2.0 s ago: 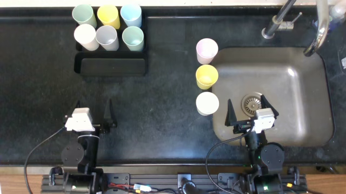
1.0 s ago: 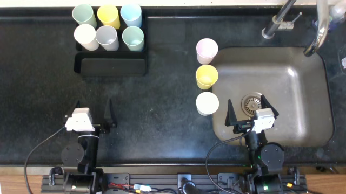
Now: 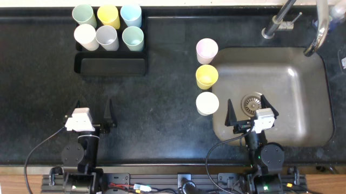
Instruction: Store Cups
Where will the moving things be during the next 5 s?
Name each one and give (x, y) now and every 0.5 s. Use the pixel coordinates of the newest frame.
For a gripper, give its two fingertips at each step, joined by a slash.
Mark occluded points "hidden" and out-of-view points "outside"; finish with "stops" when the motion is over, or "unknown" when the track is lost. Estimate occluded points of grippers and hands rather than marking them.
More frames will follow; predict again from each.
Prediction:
pink cup: (207, 51) (207, 51) (207, 51) (207, 51) (207, 51) (207, 51) (207, 51) (165, 41) (114, 28) (72, 24) (69, 53)
robot's left gripper: (79, 99)/(107, 98) (76, 82)/(107, 83) (110, 25)/(145, 27) (165, 40)/(196, 37) (182, 45)/(209, 41) (184, 47)/(209, 43) (187, 48)/(204, 46) (197, 46)/(197, 46) (170, 21)/(170, 21) (48, 30)/(48, 30) (55, 57)/(56, 57)

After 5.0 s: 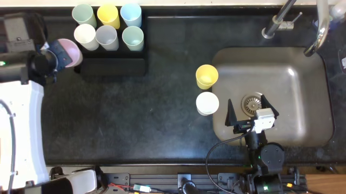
pink cup: (68, 53) (77, 57) (81, 58) (80, 56) (82, 57) (82, 58) (82, 59) hidden (82, 59) stops
robot's left gripper: (54, 56)/(54, 56) (70, 61)/(70, 61) (67, 61)/(67, 61) (71, 61)/(71, 61) (73, 62)/(74, 62) (72, 62)/(75, 59) (64, 67)/(79, 50) (109, 41)/(139, 28) (175, 67)/(204, 66) (183, 73)/(205, 72) (190, 75)/(201, 75)

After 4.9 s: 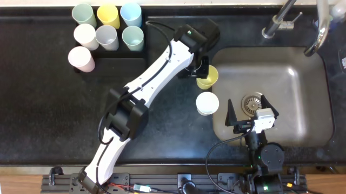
yellow cup: (207, 77) (207, 77) (183, 52) (99, 29) (102, 40) (105, 51) (107, 57) stops
robot's left gripper: (189, 75)/(201, 75) (198, 75)/(198, 75) (171, 54)/(171, 54) (92, 35)/(92, 35) (99, 58)/(99, 58) (100, 61)/(100, 61) (102, 64)/(102, 64) (102, 65)/(102, 65) (100, 69)/(104, 61) (57, 25)/(79, 1) (33, 49)/(72, 46)

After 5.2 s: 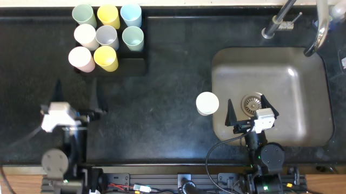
robot's left gripper: (57, 75)/(93, 76) (80, 94)/(110, 95) (88, 98)/(116, 100) stops
robot's right gripper: (232, 100)/(263, 96) (232, 100)/(263, 96) (232, 100)/(263, 96) (232, 100)/(263, 96) (232, 100)/(263, 96) (234, 96)/(266, 92) (229, 89)/(262, 85) (214, 103)/(242, 101) (211, 106)/(236, 103) (216, 101)/(224, 100) (218, 100)/(218, 100)

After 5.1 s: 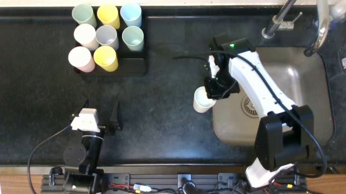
white cup: (204, 99) (177, 73) (143, 49) (137, 57) (134, 58) stops
robot's right gripper: (217, 99)/(217, 99) (198, 63)/(198, 63) (151, 47)/(151, 47) (147, 55)/(147, 55) (148, 57)/(148, 57) (146, 56)/(146, 56) (148, 57)/(148, 57) (148, 59)/(149, 59) (145, 60)/(151, 57) (151, 40)/(174, 30) (213, 33)/(247, 17)

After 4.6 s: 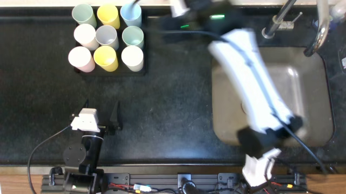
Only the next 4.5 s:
robot's right gripper: (167, 32)/(196, 20) (218, 36)/(252, 20) (246, 68)/(287, 57) (245, 92)/(284, 86) (239, 96)/(274, 91) (235, 99)/(266, 96) stops

